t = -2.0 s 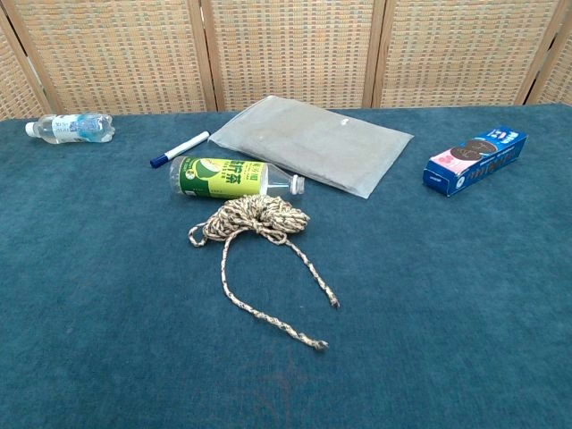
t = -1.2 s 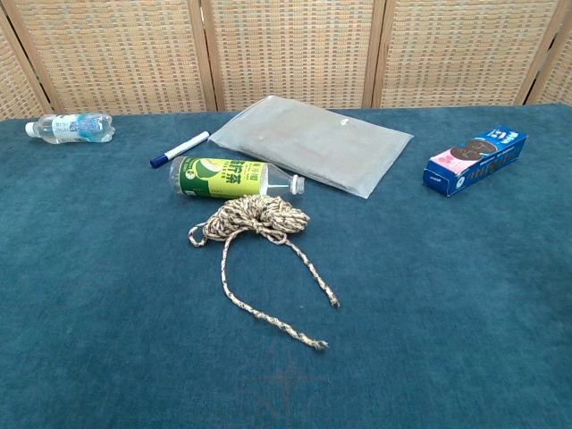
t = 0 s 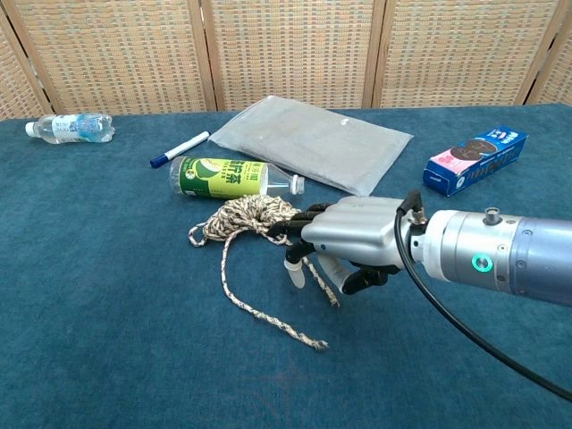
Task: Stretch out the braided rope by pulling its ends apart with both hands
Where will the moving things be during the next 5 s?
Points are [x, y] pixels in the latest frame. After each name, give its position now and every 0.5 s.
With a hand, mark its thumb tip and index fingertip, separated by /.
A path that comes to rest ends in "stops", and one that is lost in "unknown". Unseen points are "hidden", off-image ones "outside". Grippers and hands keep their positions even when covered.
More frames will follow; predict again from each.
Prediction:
right robot hand: [322, 256]/[300, 287] [348, 260]/[333, 293] [344, 268]/[328, 300] [355, 261]/[342, 293] [375, 240]/[364, 263] [378, 229]/[368, 230] [375, 231]/[365, 223] [372, 244]/[363, 236] [375, 248]/[369, 241] [374, 245]/[374, 239] [374, 243]/[373, 238]

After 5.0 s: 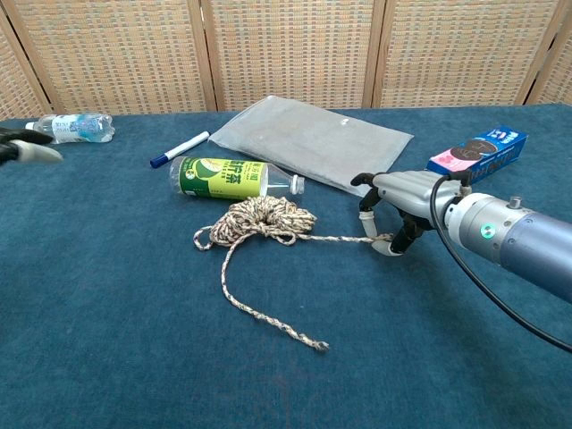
beige braided rope bundle: [269, 234] [269, 234] [269, 234] [269, 234] [269, 234] [269, 234] [269, 234] [267, 232] [263, 228] [255, 224] [254, 223]
left robot hand: [0, 246]/[62, 158] [144, 319]/[208, 264] [204, 317]/[241, 284] [229, 322]/[255, 296] [251, 321]/[267, 307] [261, 319]/[266, 312] [260, 312]/[262, 306] [240, 293]/[241, 288] [182, 256]/[184, 251] [98, 224]/[99, 218] [41, 208]/[43, 202]
right robot hand: [374, 243]/[373, 238] [371, 240]/[370, 234] [369, 238]/[368, 232] [367, 240]/[366, 234] [366, 241]/[366, 236] [368, 240]/[367, 235] [370, 241]/[369, 236] [373, 241]/[372, 236] [383, 233]/[382, 229] [399, 225]/[398, 219] [425, 218]/[424, 212]

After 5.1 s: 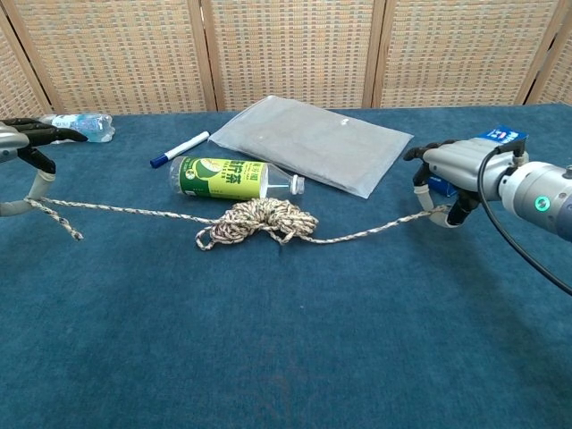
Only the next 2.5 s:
left robot hand: [30, 205]/[31, 199] [20, 207]/[21, 202] [16, 207]/[18, 202] [16, 206]/[27, 186] [0, 198]/[50, 122] outside
right robot hand: [431, 216]/[429, 211] [440, 218]/[439, 213] [469, 207]/[467, 202] [474, 208]/[465, 188] [481, 208]/[440, 128] outside

